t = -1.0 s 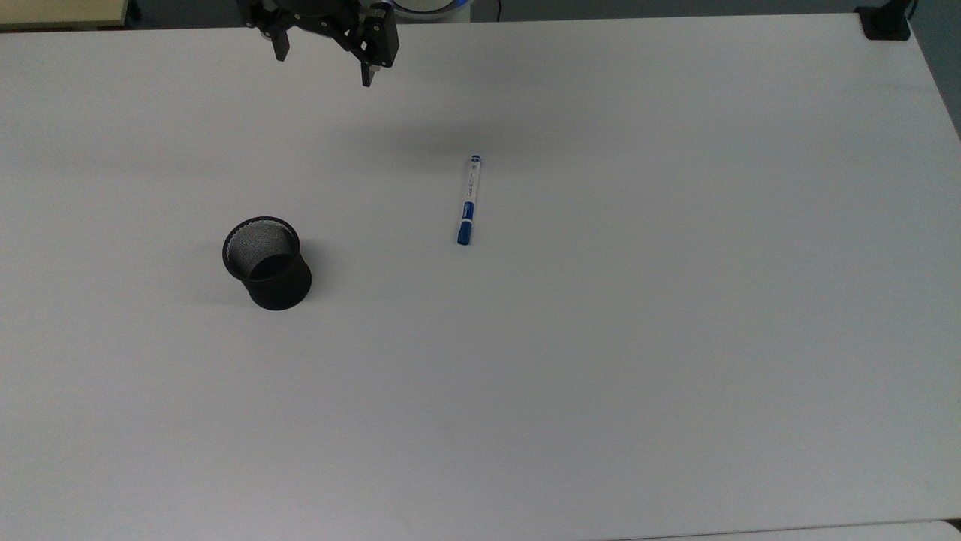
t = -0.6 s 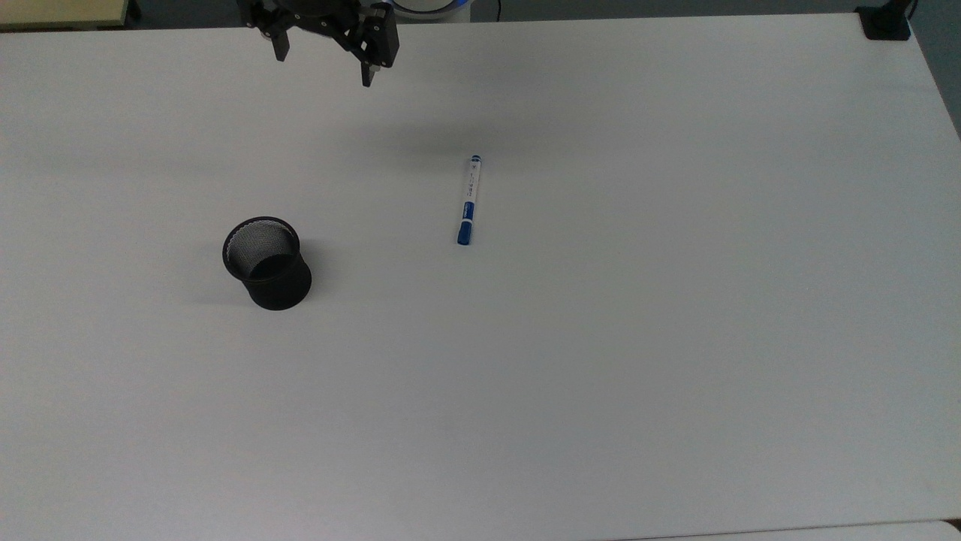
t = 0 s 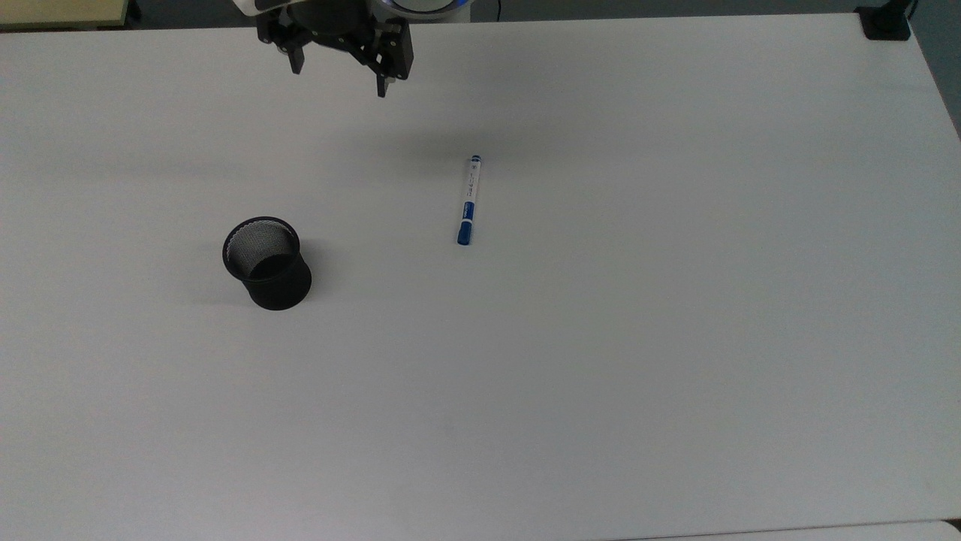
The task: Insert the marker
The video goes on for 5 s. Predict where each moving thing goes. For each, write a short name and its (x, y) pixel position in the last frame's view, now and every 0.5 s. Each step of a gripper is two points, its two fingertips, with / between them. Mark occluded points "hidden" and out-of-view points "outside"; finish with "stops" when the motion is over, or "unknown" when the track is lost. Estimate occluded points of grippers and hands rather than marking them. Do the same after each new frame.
blue and white marker: (470, 200) (470, 200) (470, 200) (470, 200) (470, 200) (468, 201) (458, 202) (304, 219) (183, 244) (212, 251) (276, 258)
gripper: (303, 70)/(380, 90) (367, 131)/(438, 144) (406, 203)/(456, 215) (440, 222)/(487, 230) (456, 234)/(485, 238) (462, 236)/(475, 238) (446, 234)/(460, 237) (275, 236)/(291, 241) (139, 245)/(155, 251) (179, 260)/(195, 265) (186, 256)/(230, 268)

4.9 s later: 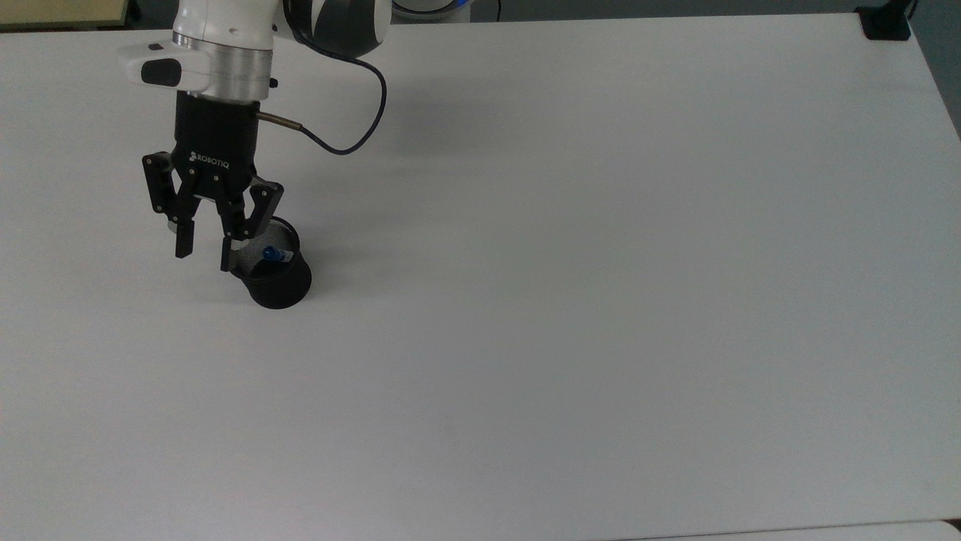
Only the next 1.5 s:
blue and white marker: (279, 255) (262, 267) stops
gripper: (189, 258)/(226, 268) (184, 234)/(259, 256) (263, 164)/(342, 186) (348, 60)/(427, 72)

